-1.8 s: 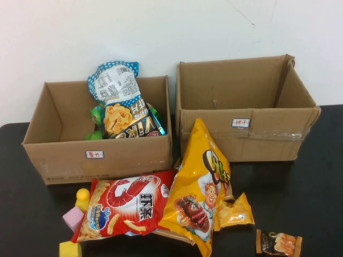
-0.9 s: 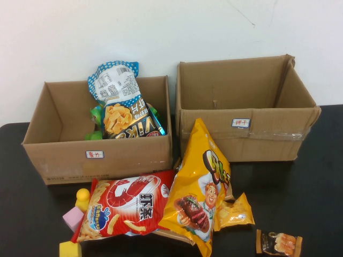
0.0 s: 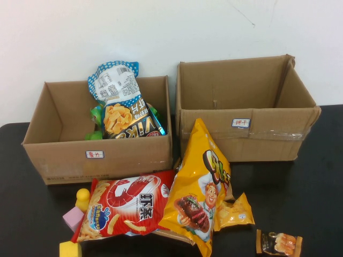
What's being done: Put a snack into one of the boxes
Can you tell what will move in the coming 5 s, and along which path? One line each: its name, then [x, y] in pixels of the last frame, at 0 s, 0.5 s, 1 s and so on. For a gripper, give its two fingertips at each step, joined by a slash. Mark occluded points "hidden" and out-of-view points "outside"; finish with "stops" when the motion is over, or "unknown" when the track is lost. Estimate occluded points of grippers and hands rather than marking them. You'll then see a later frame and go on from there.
small black and gold snack packet: [279, 244] [279, 244] [279, 244] [279, 244] [279, 244] [279, 244] [282, 237] [283, 207] [267, 114] [249, 75] [230, 110]
robot's left gripper: outside outside outside [9, 234]/[9, 234] [10, 234]/[10, 234] [12, 234]/[12, 234] [13, 234]/[13, 234] [15, 234]/[15, 234] [17, 238]/[17, 238] [20, 237]/[20, 237] outside
robot's right gripper: outside outside outside outside [281, 251]/[291, 237] outside/[277, 240] [272, 256]/[277, 246] [275, 226]/[280, 220] [247, 117]/[254, 111] [244, 63]/[268, 52] [294, 26]/[302, 22]

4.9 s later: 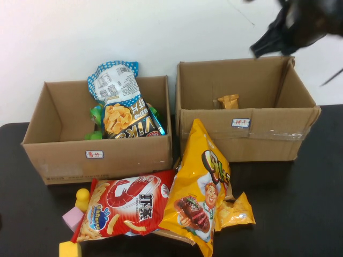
robot's right gripper: [279, 42]/[292, 36] outside outside outside outside outside outside outside outside stops

